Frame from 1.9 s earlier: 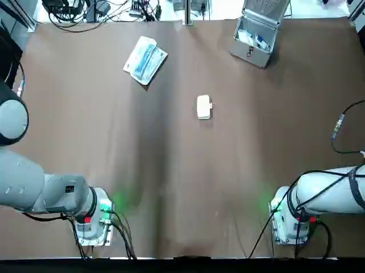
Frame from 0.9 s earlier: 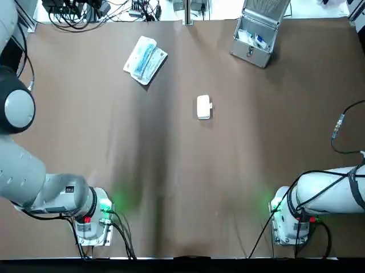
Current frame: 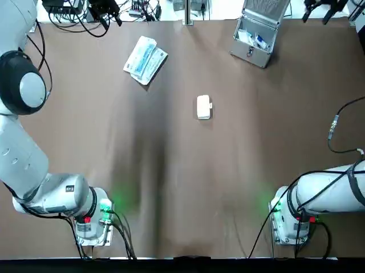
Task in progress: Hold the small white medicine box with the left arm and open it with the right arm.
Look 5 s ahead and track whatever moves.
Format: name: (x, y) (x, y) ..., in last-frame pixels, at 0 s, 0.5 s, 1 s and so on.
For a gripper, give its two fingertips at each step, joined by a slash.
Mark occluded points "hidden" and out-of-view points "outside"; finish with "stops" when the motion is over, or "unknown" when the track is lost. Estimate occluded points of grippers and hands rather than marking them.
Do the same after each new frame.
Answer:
left gripper: (120, 26)/(107, 30) (125, 27)/(117, 30) (133, 32)/(127, 37) (144, 39)/(138, 47) (154, 45)/(149, 57) (164, 60)/(158, 74) (175, 75)/(168, 90) (188, 82)/(182, 98) (196, 89)/(191, 105) (200, 92)/(195, 108) (201, 93)/(196, 108)
right gripper: (304, 22)/(325, 24) (280, 35)/(296, 41) (268, 48)/(280, 54) (263, 60)/(269, 65) (257, 72)/(259, 76) (252, 81)/(252, 84) (247, 89)/(247, 91) (239, 97)/(239, 99) (229, 106)/(229, 108) (225, 109)/(225, 111) (222, 112)/(222, 114)

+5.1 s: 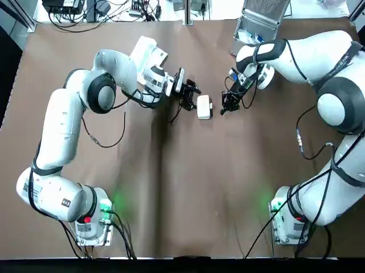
right gripper: (221, 113)/(222, 115) (218, 113)/(218, 115) (217, 112)/(217, 114) (216, 111)/(217, 113) (215, 110)/(216, 112) (214, 109)/(214, 112) (212, 109)/(213, 111) (211, 109)/(211, 111) (210, 108)/(210, 110) (209, 106)/(209, 109) (207, 106)/(208, 108)

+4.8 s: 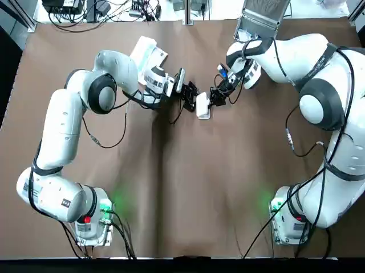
left gripper: (200, 96)/(197, 106) (200, 96)/(197, 106) (200, 96)/(197, 106) (200, 96)/(197, 106) (200, 96)/(197, 106) (200, 92)/(195, 107) (198, 88)/(193, 104) (192, 83)/(187, 99) (188, 77)/(183, 92) (184, 71)/(179, 84) (175, 62)/(172, 72)
right gripper: (208, 106)/(209, 108) (206, 106)/(206, 108) (204, 106)/(204, 108) (202, 105)/(202, 107) (201, 105)/(202, 107) (199, 106)/(200, 108) (197, 106)/(198, 108) (195, 107)/(195, 109) (192, 110)/(192, 112) (189, 111)/(190, 113) (188, 113)/(189, 115)

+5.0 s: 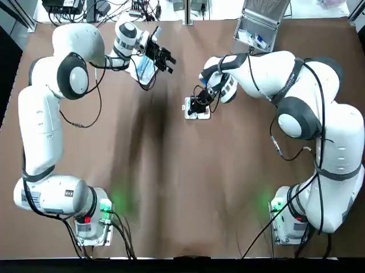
left gripper: (175, 62)/(172, 72) (166, 55)/(163, 59) (154, 48)/(149, 53) (145, 46)/(135, 56) (135, 50)/(122, 58) (120, 42)/(104, 47) (104, 32)/(86, 34) (94, 23)/(75, 25) (87, 15)/(65, 17) outside outside
right gripper: (188, 113)/(189, 115) (188, 113)/(189, 115) (188, 113)/(189, 115) (189, 111)/(190, 113) (192, 107)/(192, 110) (205, 94)/(206, 96) (220, 78)/(221, 81) (231, 61)/(234, 63) (242, 44)/(246, 45) (255, 27)/(270, 26) (269, 15)/(288, 13)

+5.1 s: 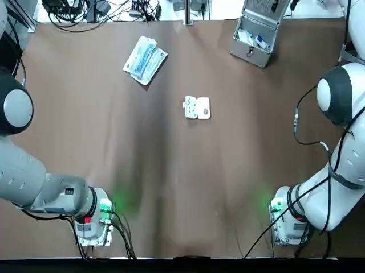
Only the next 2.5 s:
right gripper: (273, 11)/(292, 10) (289, 6)/(310, 5) (302, 2)/(323, 1) (305, 7)/(327, 6) (306, 8)/(328, 8) (307, 9)/(329, 9)

